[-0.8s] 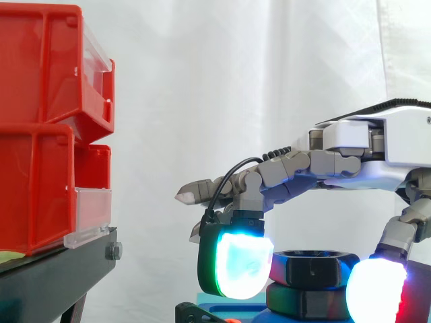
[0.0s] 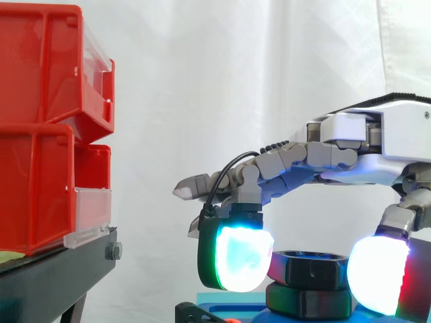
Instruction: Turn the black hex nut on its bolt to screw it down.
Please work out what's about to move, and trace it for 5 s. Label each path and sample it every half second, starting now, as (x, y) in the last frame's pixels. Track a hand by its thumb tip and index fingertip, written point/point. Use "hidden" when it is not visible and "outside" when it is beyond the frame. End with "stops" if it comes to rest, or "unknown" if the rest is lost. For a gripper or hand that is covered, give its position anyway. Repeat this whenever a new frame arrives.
robot hand with glowing fingertips: (365, 294)/(247, 279) (363, 296)/(248, 282) (362, 298)/(248, 284) (360, 300)/(248, 285) (360, 301)/(248, 286) (363, 311)/(249, 293) (364, 312)/(250, 296) (365, 308)/(250, 297) (365, 304)/(251, 297) (360, 201)/(257, 234) (388, 130)/(305, 175)

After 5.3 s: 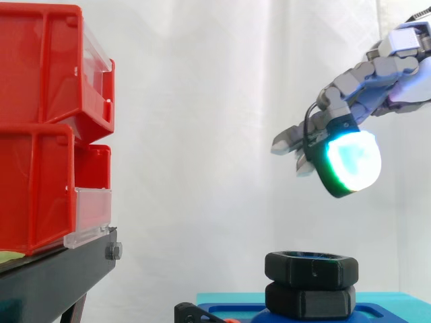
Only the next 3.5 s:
robot's hand: (377, 159) (421, 214) (430, 190) outside outside outside outside outside

